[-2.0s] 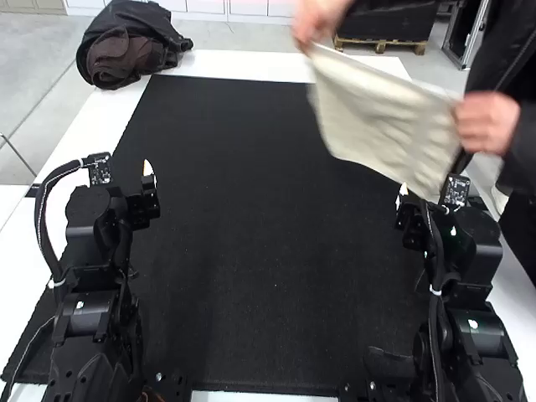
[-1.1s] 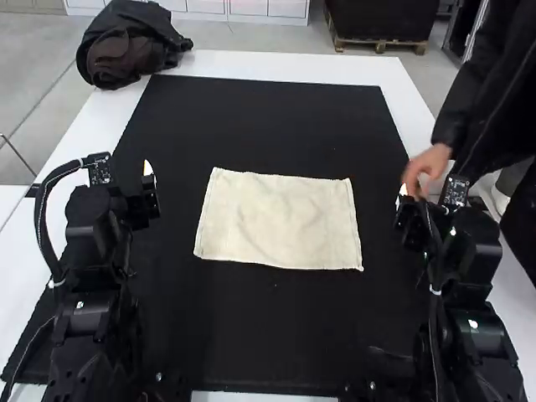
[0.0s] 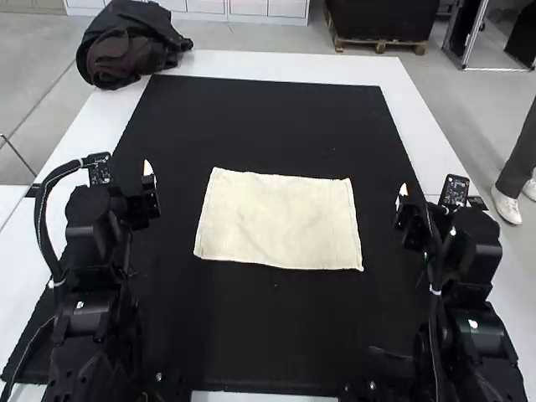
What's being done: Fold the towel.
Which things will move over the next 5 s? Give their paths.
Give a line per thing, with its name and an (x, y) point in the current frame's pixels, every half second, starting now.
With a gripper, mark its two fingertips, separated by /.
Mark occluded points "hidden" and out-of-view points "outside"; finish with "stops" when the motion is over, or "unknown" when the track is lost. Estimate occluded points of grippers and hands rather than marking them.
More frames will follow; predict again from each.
robot's left gripper: (102, 176)/(147, 164) (102, 176)/(147, 164) (102, 176)/(147, 165) (102, 176)/(147, 164) (102, 176)/(147, 164) (99, 167)/(146, 161) (85, 118)/(138, 118) (112, 79)/(156, 85) (173, 146)/(206, 153) (186, 177)/(216, 179) (190, 181)/(219, 183)
robot's right gripper: (407, 185)/(450, 191) (407, 185)/(450, 191) (407, 185)/(450, 191) (407, 185)/(450, 191) (407, 185)/(450, 191) (407, 179)/(453, 177) (419, 146)/(470, 137) (393, 107)/(432, 105) (376, 159)/(409, 160) (350, 171)/(380, 168) (341, 172)/(369, 170)

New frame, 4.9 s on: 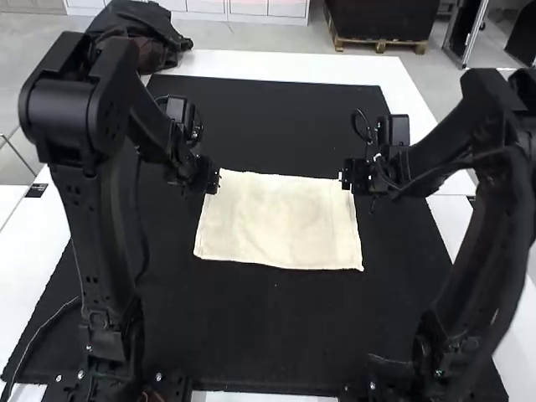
cream towel: (279, 220) (279, 220) (279, 220) (279, 220) (279, 220) (279, 218) (279, 215) (280, 214) (280, 219) (280, 226) (279, 234)
robot's left gripper: (189, 179)/(218, 181) (192, 178)/(221, 180) (192, 182)/(220, 184) (192, 183)/(219, 185) (208, 184)/(208, 184) (208, 179)/(208, 179) (207, 164)/(207, 164) (205, 168)/(205, 168) (201, 172)/(201, 172) (197, 187)/(197, 187) (194, 197)/(194, 197)
robot's right gripper: (342, 172)/(371, 169) (338, 180)/(365, 177) (336, 191)/(363, 188) (336, 190)/(362, 188) (346, 189)/(346, 189) (346, 181)/(346, 181) (352, 175)/(352, 175) (356, 168)/(356, 168) (358, 179)/(358, 179) (363, 193)/(363, 193) (364, 216)/(364, 216)

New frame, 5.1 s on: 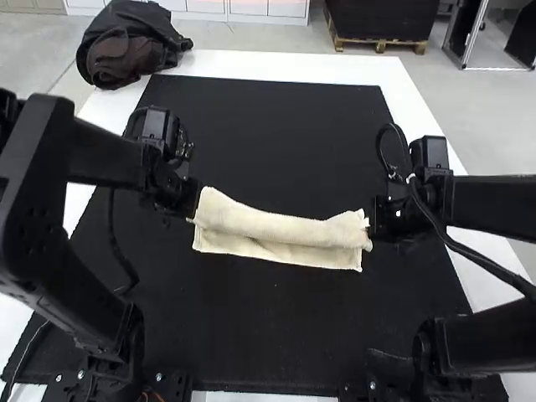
cream towel: (279, 235) (275, 242) (275, 244) (275, 244) (275, 244) (275, 243) (275, 240) (274, 232) (261, 233) (251, 232) (241, 230)
robot's left gripper: (193, 203)/(193, 203) (177, 198)/(194, 204) (153, 173)/(189, 183) (147, 168)/(184, 179) (147, 169)/(184, 180) (146, 171)/(183, 182) (142, 171)/(180, 181) (141, 173)/(179, 183) (141, 172)/(179, 182) (135, 173)/(174, 182) (135, 171)/(174, 180)
robot's right gripper: (365, 219)/(365, 219) (358, 226)/(380, 225) (359, 225)/(385, 224) (355, 236)/(381, 234) (346, 238)/(374, 234) (340, 240)/(367, 235) (347, 240)/(347, 240) (342, 202)/(342, 202) (306, 202)/(306, 202) (269, 197)/(270, 197) (239, 196)/(239, 196)

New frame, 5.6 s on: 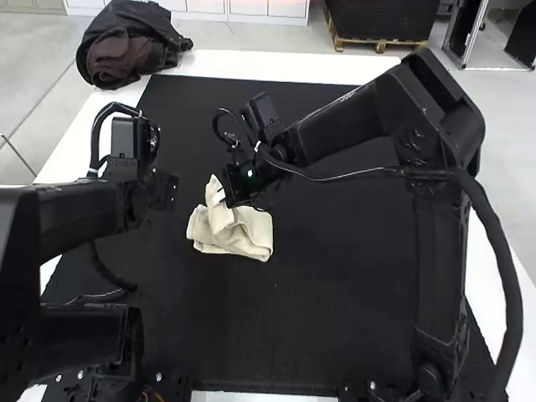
robot's left gripper: (131, 171)/(170, 179) (116, 169)/(156, 174) (113, 162)/(155, 167) (113, 160)/(155, 165) (113, 158)/(155, 164) (114, 163)/(155, 168) (101, 102)/(146, 108) (90, 55)/(140, 58) (61, 10)/(122, 6) (26, 25)/(95, 13) (43, 66)/(107, 54)
robot's right gripper: (214, 196)/(214, 196) (189, 179)/(210, 173) (214, 166)/(214, 166) (212, 193)/(212, 193) (214, 221)/(214, 221) (215, 233)/(215, 233) (223, 107)/(223, 107) (318, 7)/(318, 7) outside (451, 33)/(498, 17) (462, 89)/(526, 96)

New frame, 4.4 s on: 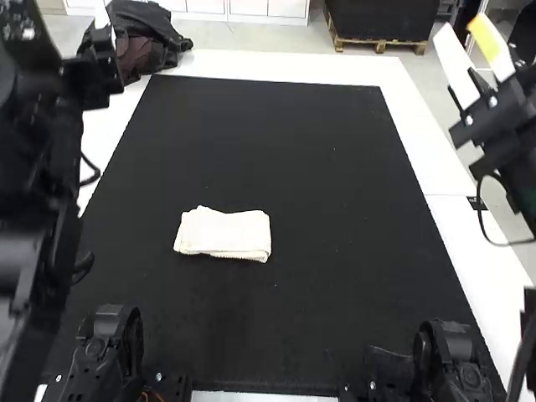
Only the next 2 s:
robot's left gripper: (32, 16)/(100, 6) (37, 60)/(103, 47) (76, 114)/(132, 108) (91, 177)/(137, 161) (94, 186)/(137, 165)
robot's right gripper: (445, 30)/(486, 10) (465, 70)/(533, 74) (443, 136)/(498, 146) (430, 182)/(478, 193) (407, 186)/(451, 190)

